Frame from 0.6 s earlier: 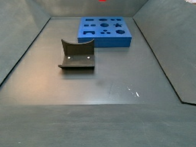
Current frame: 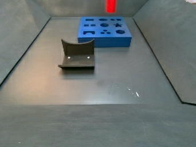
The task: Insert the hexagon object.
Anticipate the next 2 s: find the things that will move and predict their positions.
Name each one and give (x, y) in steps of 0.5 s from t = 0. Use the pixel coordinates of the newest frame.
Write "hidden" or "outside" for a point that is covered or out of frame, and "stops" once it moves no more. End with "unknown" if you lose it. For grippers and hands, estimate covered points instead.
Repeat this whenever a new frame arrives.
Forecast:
red hexagonal peg: (111, 5) (121, 9) (127, 13) (125, 14) (122, 15)

